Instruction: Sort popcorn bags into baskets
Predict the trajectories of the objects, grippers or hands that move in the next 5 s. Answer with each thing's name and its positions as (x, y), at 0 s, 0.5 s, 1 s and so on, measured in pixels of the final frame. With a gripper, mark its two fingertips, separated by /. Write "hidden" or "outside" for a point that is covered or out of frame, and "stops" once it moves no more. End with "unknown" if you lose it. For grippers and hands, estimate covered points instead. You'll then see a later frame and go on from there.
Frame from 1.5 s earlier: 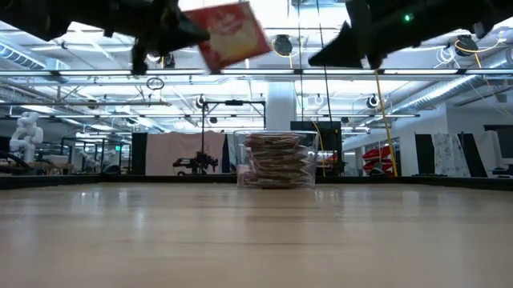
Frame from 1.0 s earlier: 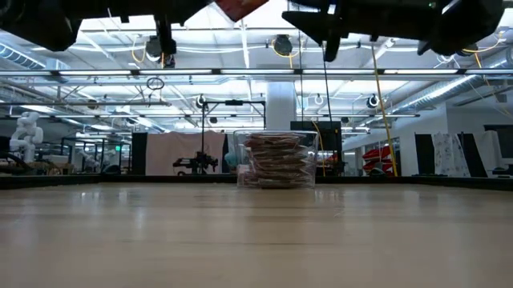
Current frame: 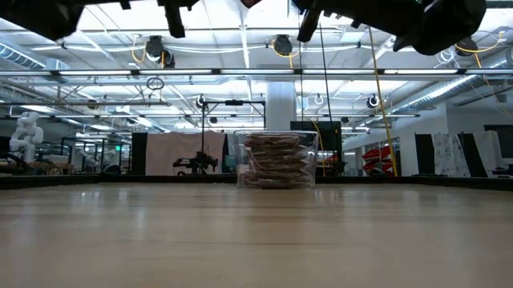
red popcorn bag: (249, 0) (260, 16) (271, 33) (278, 40) (284, 44) (276, 51) (268, 71) (293, 29) (303, 18) (309, 26) (299, 46)
robot's left gripper: outside outside (241, 5)/outside (252, 33)/(260, 15) (267, 30)/(268, 27) (271, 33)/(272, 29) (262, 64)/(262, 63) (282, 11)/(282, 9) (289, 0)/outside (294, 4)/outside (280, 42)/(282, 26)
robot's right gripper: outside (282, 10)/(282, 11) (283, 36)/(283, 37) (286, 47)/(286, 48) (295, 53)/(296, 58) (333, 66)/(334, 74) (346, 74)/(346, 82) (324, 27)/(325, 43) (315, 21)/(314, 36) (320, 36)/(320, 37) (316, 52)/(316, 52)

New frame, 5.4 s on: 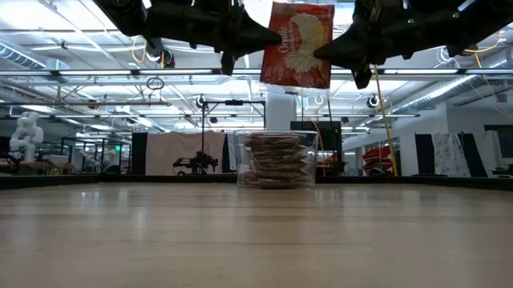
red popcorn bag: (297, 47) (287, 56) (275, 83) (269, 106) (268, 111) (271, 125) (271, 129) stops
robot's left gripper: (279, 40)/(279, 39) (271, 50)/(271, 49) (248, 78)/(248, 77) (252, 105)/(253, 103) (251, 111)/(252, 109) (249, 116)/(253, 109) (242, 130)/(249, 122) (231, 82)/(233, 78) (195, 80)/(195, 79) (171, 74)/(171, 74) (165, 66)/(165, 66)
robot's right gripper: (314, 55)/(314, 55) (314, 60)/(317, 69) (323, 75)/(329, 84) (332, 80)/(336, 90) (332, 82)/(337, 92) (332, 83)/(337, 93) (332, 83)/(337, 93) (333, 77)/(332, 84) (344, 81)/(343, 82) (361, 82)/(361, 82) (375, 88)/(375, 88)

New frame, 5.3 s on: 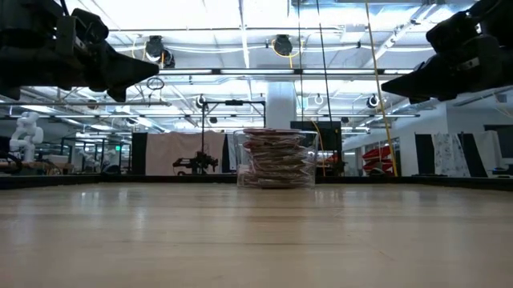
robot's left gripper: (160, 68)/(159, 68) (152, 69)/(152, 69) (137, 51)/(137, 51) (130, 68)/(130, 68) (126, 78)/(126, 78) (127, 79)/(127, 79) (126, 79)/(126, 78) (124, 79)/(124, 79) (125, 71)/(125, 71) stops
robot's right gripper: (384, 86)/(384, 86) (394, 77)/(394, 77) (404, 76)/(404, 76) (406, 77)/(406, 77) (404, 78)/(404, 78) (405, 85)/(405, 85) (402, 66)/(402, 66) (402, 60)/(402, 60) stops

